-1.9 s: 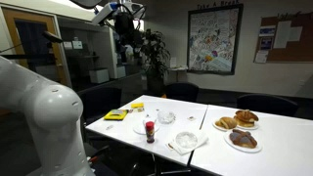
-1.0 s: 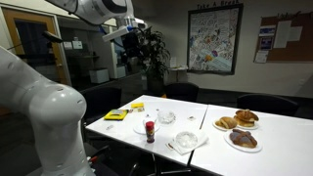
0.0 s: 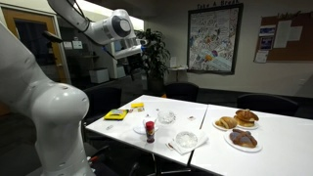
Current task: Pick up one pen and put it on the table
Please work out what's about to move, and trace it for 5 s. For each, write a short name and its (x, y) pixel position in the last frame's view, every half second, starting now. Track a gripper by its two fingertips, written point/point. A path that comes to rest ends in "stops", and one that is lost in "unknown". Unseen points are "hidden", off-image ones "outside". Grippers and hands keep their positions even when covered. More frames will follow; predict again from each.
gripper: (149, 77)/(135, 80) (149, 68)/(137, 72) (144, 82)/(133, 84) (138, 90)/(127, 89) (157, 101)/(145, 102) (150, 99)/(140, 100) (149, 100)/(139, 101) (147, 105)/(137, 106) (146, 107)/(136, 108) (143, 108)/(138, 109) (141, 109)/(138, 109)

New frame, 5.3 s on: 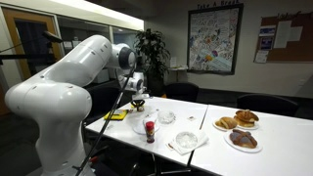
gripper: (138, 110)/(138, 110) (138, 110)/(138, 110) (133, 110)/(133, 110) stops

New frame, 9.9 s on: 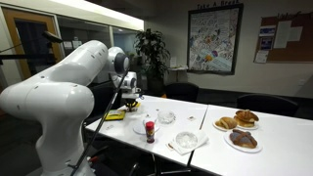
yellow wipes pack: (114, 115) (114, 116) (114, 116) (113, 116) (116, 116) (116, 116) (114, 116) (112, 117) (112, 117) (108, 119) (103, 120)
small yellow packet: (134, 105) (135, 106) (135, 107) (135, 109) (139, 109) (139, 110) (137, 110) (135, 110) (136, 110) (133, 113) (129, 114)
brown and white snack packet: (131, 110) (131, 111) (131, 113) (131, 114) (134, 116) (134, 116) (133, 116) (130, 117) (130, 117) (127, 120) (123, 121)
gripper: (131, 111)/(131, 111) (132, 112)/(131, 112) (132, 114)/(132, 114) (130, 116)/(129, 116) (134, 117)/(134, 117) (135, 118)/(135, 118) (131, 118)/(131, 118) (128, 118)/(128, 118) (128, 115)/(128, 115) (124, 122)/(123, 122) (114, 125)/(113, 125)

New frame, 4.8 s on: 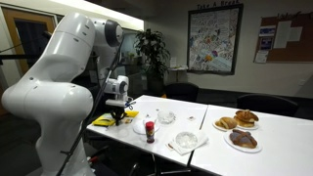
small yellow packet: (132, 114) (126, 114) stops
clear plastic cup: (149, 124) (149, 124) (149, 124) (149, 124) (145, 126) (141, 128) stops
yellow pen: (155, 123) (155, 123) (155, 123) (155, 123) (159, 124) (164, 126) stops
gripper: (118, 124)/(118, 124) (108, 127)/(107, 127) (107, 136)/(107, 136) (124, 141)/(123, 141) (140, 127)/(139, 128) (139, 122)/(138, 122) (132, 121)/(131, 121) (137, 121)/(136, 121) (139, 125)/(138, 126) (139, 131)/(138, 131) (142, 129)/(138, 129)

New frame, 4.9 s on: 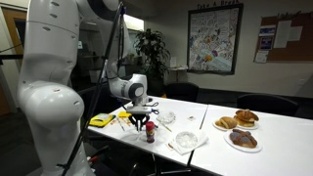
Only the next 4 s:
small yellow packet: (125, 115) (125, 115) (126, 115) (126, 115) (126, 115) (127, 114) (130, 113) (134, 112) (135, 112)
brown and white snack packet: (120, 121) (120, 121) (120, 121) (120, 121) (120, 121) (121, 121) (124, 120) (130, 118) (131, 118)
white pen with dark tip: (121, 125) (121, 125) (121, 125) (121, 125) (121, 125) (121, 125) (124, 125) (128, 124) (129, 123)
gripper: (141, 130)/(138, 130) (143, 126)/(133, 126) (136, 120)/(124, 121) (129, 122)/(124, 123) (124, 122)/(124, 122) (119, 120)/(119, 121) (122, 119)/(122, 119) (129, 118)/(129, 118) (130, 113)/(130, 114)

